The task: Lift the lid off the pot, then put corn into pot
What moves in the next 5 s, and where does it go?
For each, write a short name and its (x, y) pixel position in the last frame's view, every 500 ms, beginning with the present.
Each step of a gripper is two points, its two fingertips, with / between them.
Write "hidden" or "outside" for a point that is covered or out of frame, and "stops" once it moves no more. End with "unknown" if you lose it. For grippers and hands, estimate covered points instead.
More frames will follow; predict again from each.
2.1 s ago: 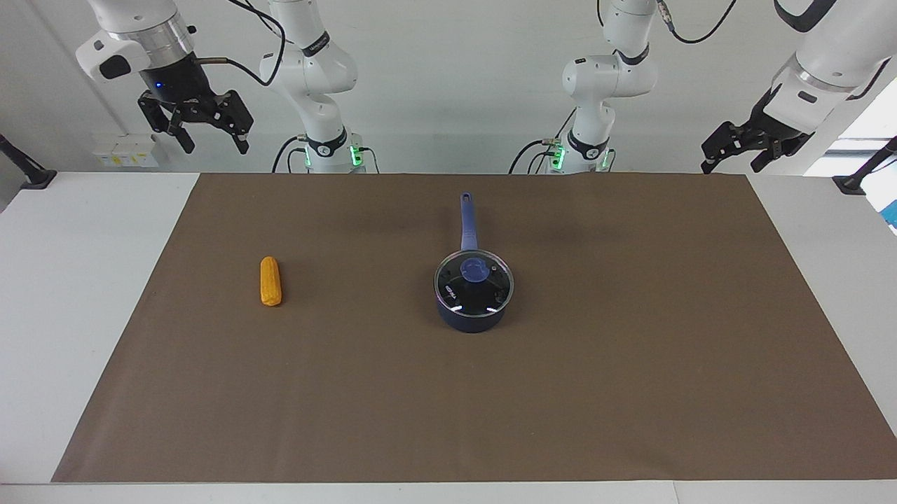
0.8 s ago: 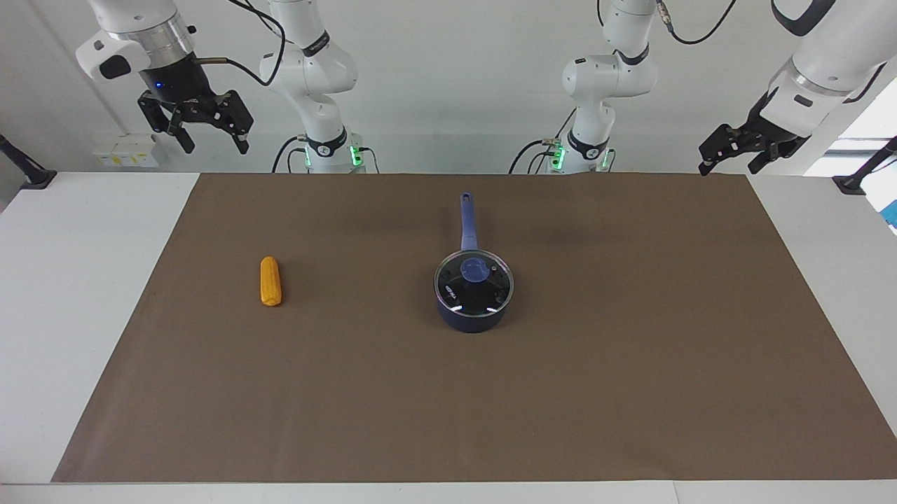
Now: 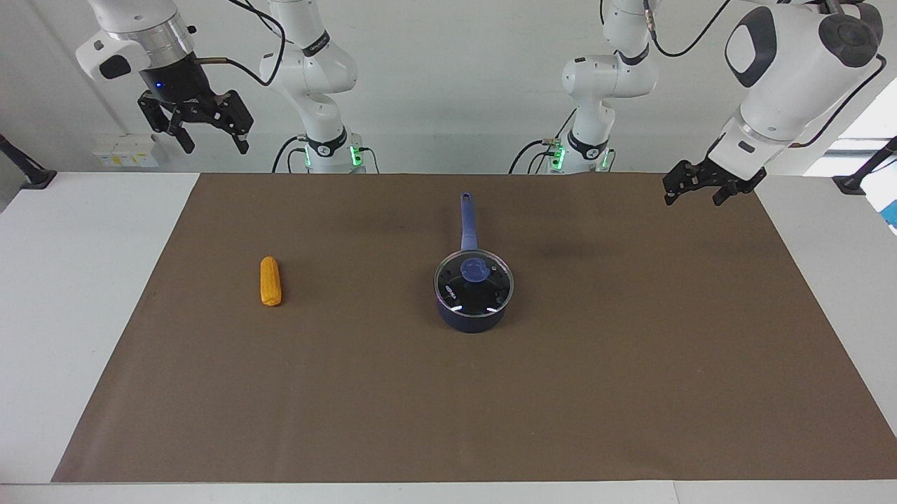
robot's left gripper: (672, 201)/(717, 201) (644, 220)/(688, 223) (598, 229)/(642, 231) (546, 229)/(588, 228) (501, 240)/(541, 237) (469, 253)/(509, 248) (460, 264)/(499, 258) (457, 270)/(495, 264) (455, 273)/(494, 266) (456, 277)/(495, 270) (461, 277)/(485, 272)

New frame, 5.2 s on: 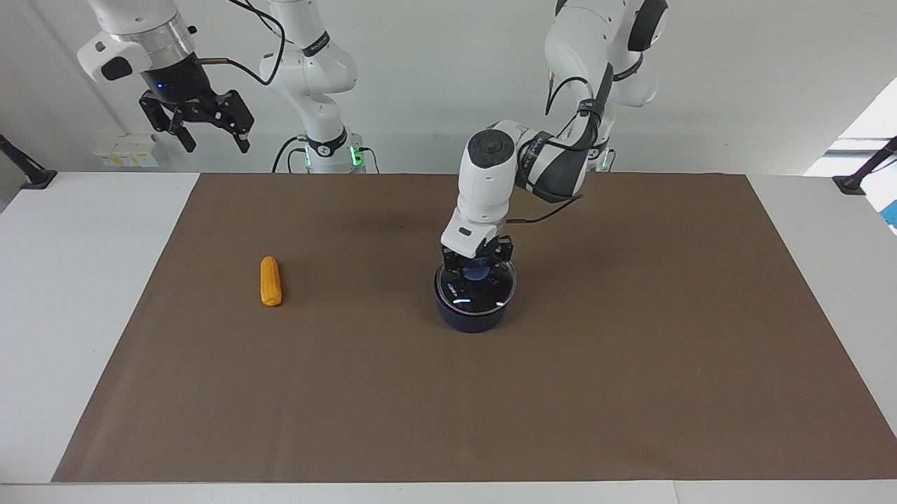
glass lid with blue knob: (475, 281) (488, 279) (551, 285) (628, 281) (683, 276) (683, 266) (678, 262) (675, 260) stops
yellow corn cob: (271, 281) (271, 281) (271, 281) (271, 281) (271, 281) (272, 281) (267, 279) (312, 273) (397, 269) (455, 278) (476, 289)
robot's left gripper: (461, 276)/(486, 272) (471, 274)/(494, 269) (532, 276)/(557, 274) (613, 273)/(639, 273) (669, 268)/(695, 271) (673, 261)/(696, 263) (667, 257)/(687, 258) (668, 257)/(687, 257) (662, 256)/(691, 257) (670, 263)/(706, 264) (662, 274)/(699, 273)
robot's right gripper: (193, 148)/(243, 149) (198, 192)/(246, 195) (223, 277)/(267, 278) (249, 292)/(288, 285) (252, 295)/(289, 287) (266, 293)/(281, 289) (251, 294)/(268, 291) (298, 286)/(316, 285) (391, 272)/(408, 274) (455, 296)/(471, 298) (472, 297)/(488, 298)

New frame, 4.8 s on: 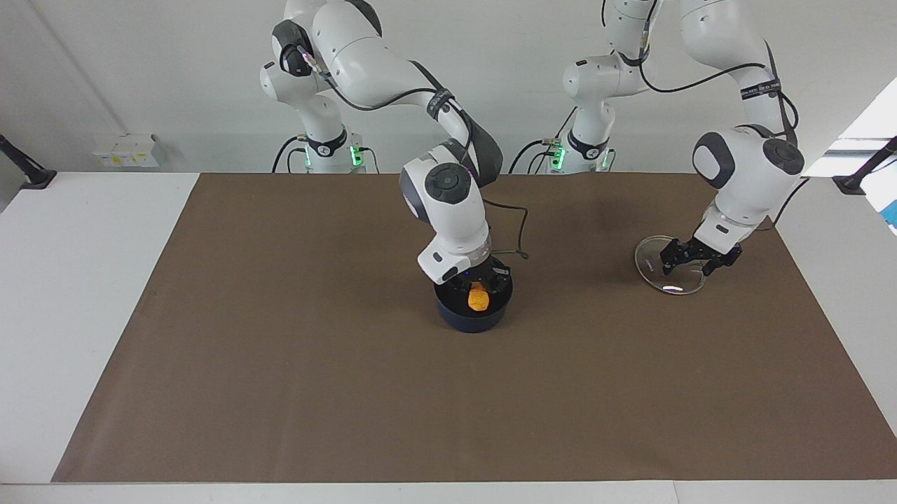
robot's left gripper: (669, 273)/(705, 273) (668, 265)/(707, 263) (683, 251)/(724, 249) (702, 226)/(747, 224) (705, 208)/(751, 206) (710, 186)/(758, 184) (709, 183)/(758, 182) stops
robot's right gripper: (473, 297)/(489, 297) (469, 298)/(485, 299) (461, 296)/(484, 298) (442, 291)/(484, 293) (342, 261)/(388, 270) (250, 208)/(298, 217) (217, 146)/(268, 151) (206, 143)/(254, 149) (198, 148)/(248, 151) stops

